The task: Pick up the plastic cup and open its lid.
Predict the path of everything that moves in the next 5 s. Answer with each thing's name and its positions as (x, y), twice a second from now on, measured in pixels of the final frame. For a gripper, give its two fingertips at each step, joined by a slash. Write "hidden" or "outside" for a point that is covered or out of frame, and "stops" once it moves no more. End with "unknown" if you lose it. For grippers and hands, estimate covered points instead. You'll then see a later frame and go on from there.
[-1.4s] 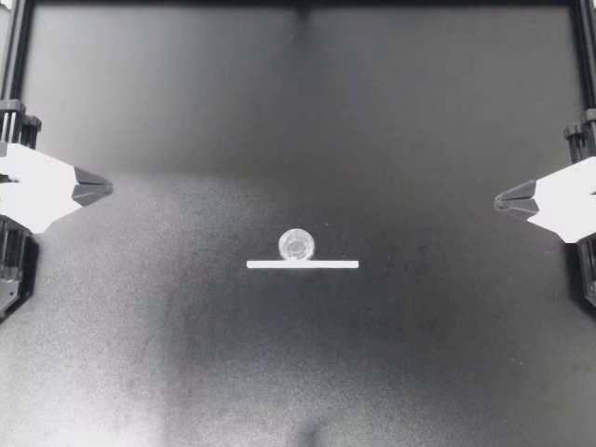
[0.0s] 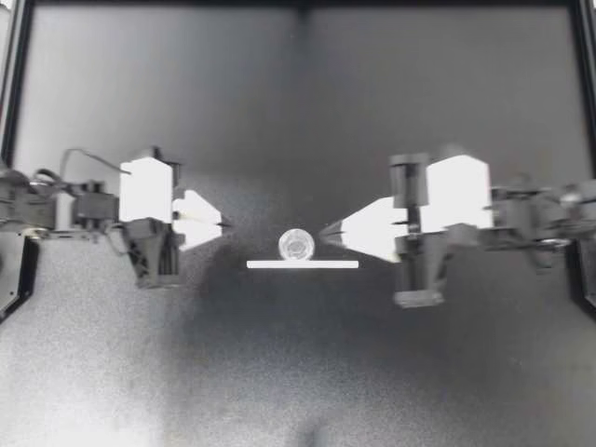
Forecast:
clear plastic cup with lid: (296, 245) (296, 245) (296, 245) (296, 245) (299, 249) (297, 249) (296, 249) (294, 241) (292, 219) (293, 207) (293, 206)
robot's left gripper: (224, 222)/(224, 230) (252, 219)/(251, 266) (277, 226)/(276, 271) (285, 227)/(285, 271) (287, 228)/(287, 272) (292, 229)/(292, 270) (296, 235)/(296, 265) (290, 239)/(290, 260) (291, 214)/(291, 238) (290, 206)/(289, 228) (290, 206)/(289, 228)
robot's right gripper: (333, 237)/(333, 237) (305, 242)/(305, 242) (305, 248)/(305, 248) (309, 245)/(309, 245) (316, 244)/(316, 244) (314, 245)/(314, 245) (311, 246)/(311, 246) (322, 229)/(322, 229) (358, 212)/(358, 211) (350, 243)/(348, 197) (324, 232)/(322, 197)

